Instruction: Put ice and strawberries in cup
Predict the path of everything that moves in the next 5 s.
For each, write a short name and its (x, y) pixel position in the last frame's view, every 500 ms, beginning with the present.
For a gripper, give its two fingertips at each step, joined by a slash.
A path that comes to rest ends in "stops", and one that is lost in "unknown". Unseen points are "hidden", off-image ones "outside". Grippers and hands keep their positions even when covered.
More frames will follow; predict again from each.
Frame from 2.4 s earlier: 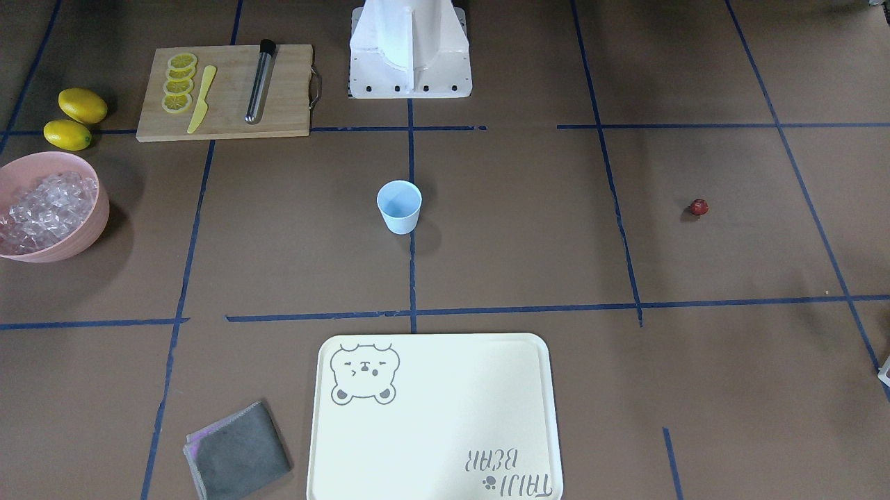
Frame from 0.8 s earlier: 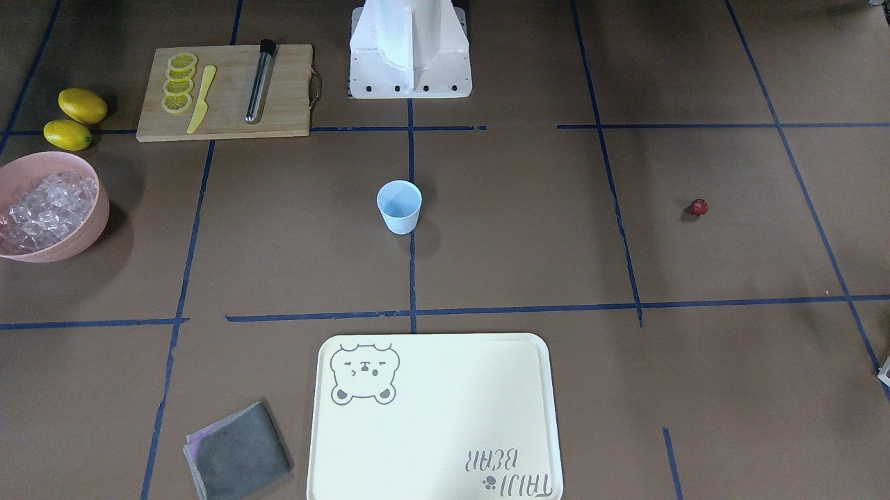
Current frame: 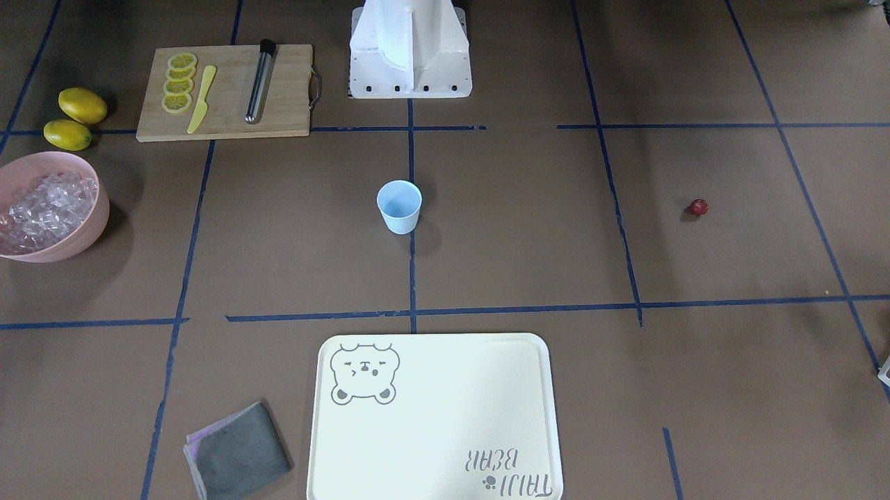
left gripper: outside outside outside outside (32, 186)/(78, 190) (35, 188)/(78, 193) (38, 191)/(78, 195) (41, 194)/(78, 198) (42, 196)/(77, 199) (48, 198)/(75, 199) (61, 199)/(71, 196)

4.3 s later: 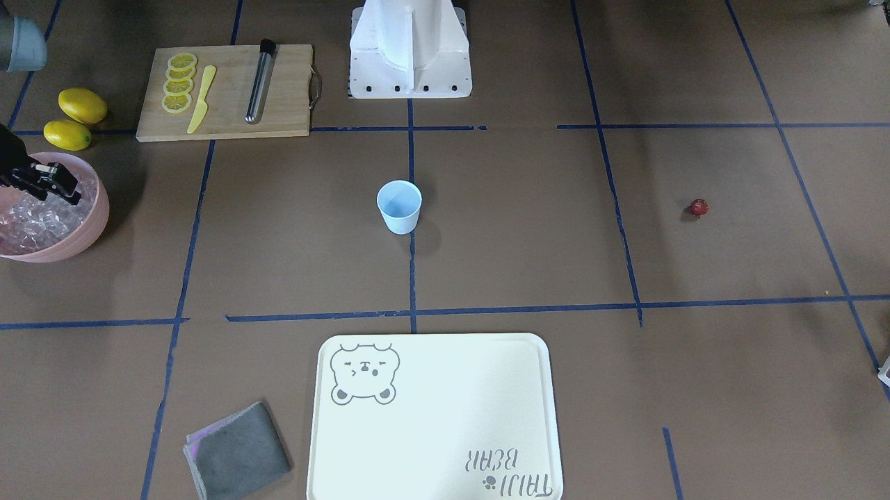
clear ice cube: (67, 194) (67, 194) (63, 183) (80, 173) (202, 176) (331, 181) (404, 189) (401, 203) (399, 217) stops
left gripper: (43, 197)/(76, 200) (56, 198)/(72, 197) (56, 186)/(67, 184) (73, 174)/(87, 173) (195, 177)/(209, 176) (324, 181)/(338, 181) (391, 185)/(409, 186) (374, 188)/(401, 192) (357, 191)/(394, 198) (239, 190)/(283, 196) (111, 188)/(163, 193)

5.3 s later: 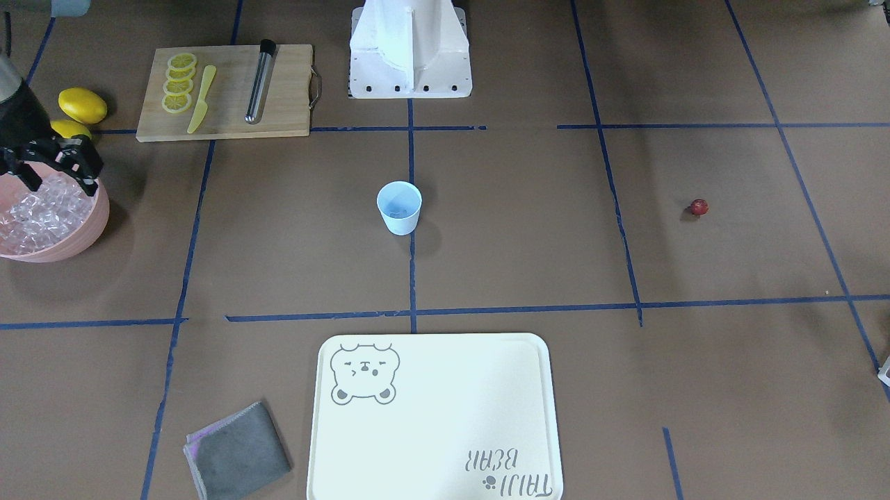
left gripper: (35, 187)/(92, 192) (10, 199)/(57, 204) (1, 208)/(42, 213) (4, 215)/(39, 221) (6, 222)/(37, 230) (18, 222)/(43, 228) (39, 216)/(55, 218) (48, 214)/(62, 215) stops

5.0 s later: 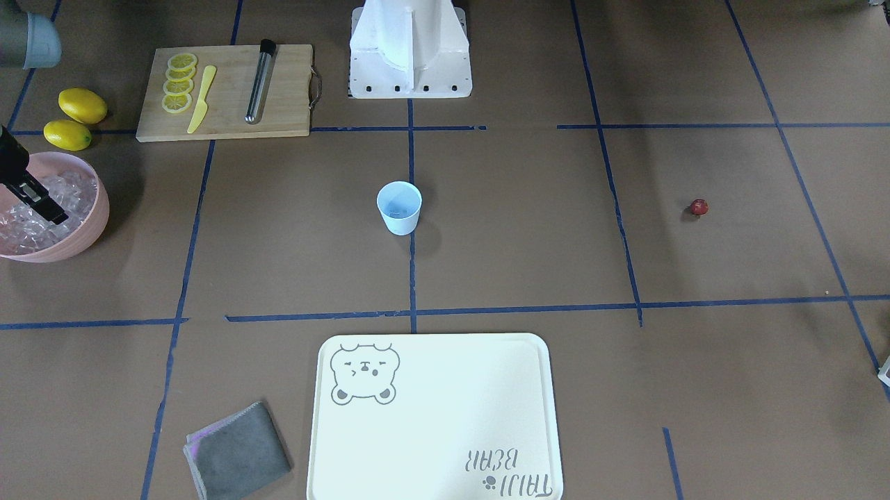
clear ice cube: (58, 226) (58, 226) (58, 226) (57, 225) (56, 224) (57, 214) (159, 202) (266, 189) (375, 175) (402, 202) (402, 214)
left gripper: (50, 221)/(64, 221) (52, 224)/(63, 222) (54, 226)/(63, 222) (53, 224)/(61, 220) (52, 223)/(60, 218) (53, 214)/(63, 210) (154, 202)/(167, 199) (260, 188)/(275, 187) (369, 172)/(384, 173) (391, 182)/(410, 186) (372, 186)/(405, 196)

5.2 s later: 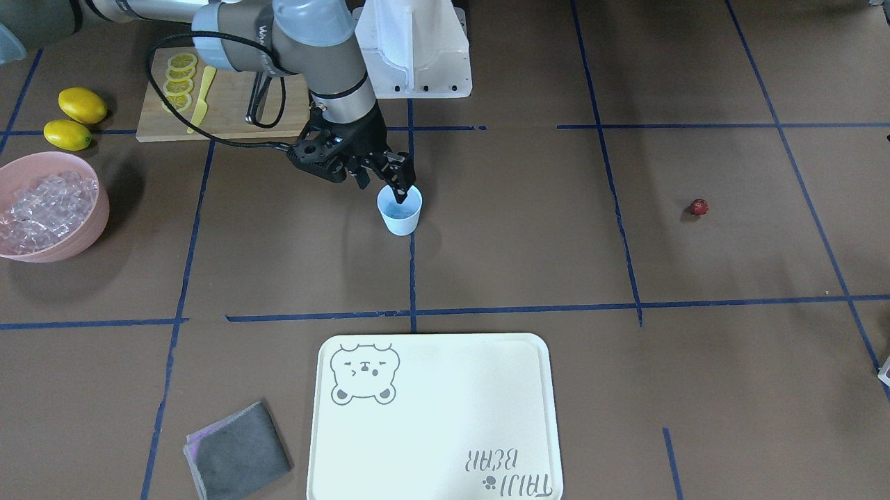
clear ice cube: (25, 214) (25, 214) (25, 214) (25, 214) (25, 214) (25, 214) (25, 214) (25, 214) (25, 214) (35, 213) (63, 211)
left gripper: (363, 186)/(402, 199) (242, 199)/(288, 208) (120, 212)/(175, 217) (33, 212)/(88, 215) (1, 202)/(54, 204) (4, 197)/(62, 201) (2, 204)/(58, 205) (2, 210)/(52, 208) (7, 215)/(47, 211) (21, 217)/(52, 212) (51, 214)/(76, 210)

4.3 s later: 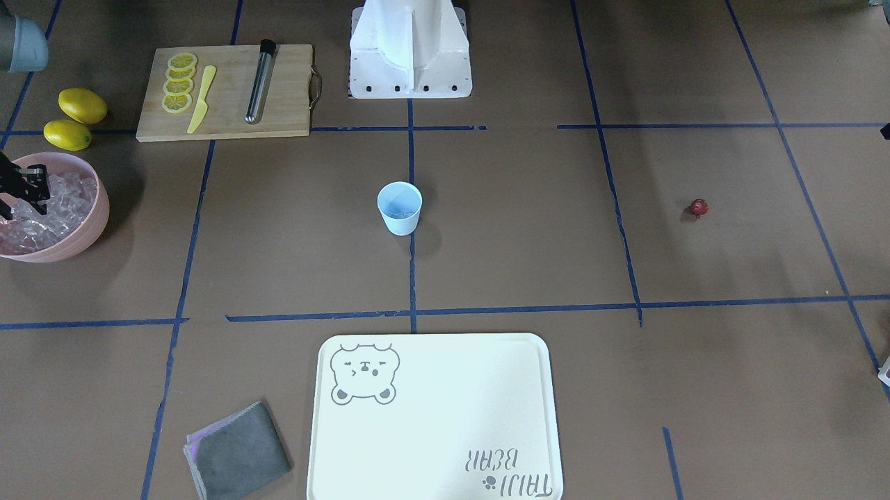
clear ice cube: (25, 214) (53, 212) (81, 210) (128, 206) (244, 197) (360, 187) (397, 200) (398, 208) stops
left gripper: (10, 218)/(43, 212) (40, 215)/(68, 211) (71, 212)/(92, 210) (119, 208)/(136, 206) (236, 198)/(252, 197) (353, 188)/(369, 187) (377, 186)/(409, 188) (286, 189)/(331, 194) (142, 194)/(194, 199) (8, 199)/(68, 204) (5, 200)/(62, 205)
right gripper: outside outside outside outside outside outside outside outside outside (725, 203)/(777, 199) (710, 205)/(759, 202)

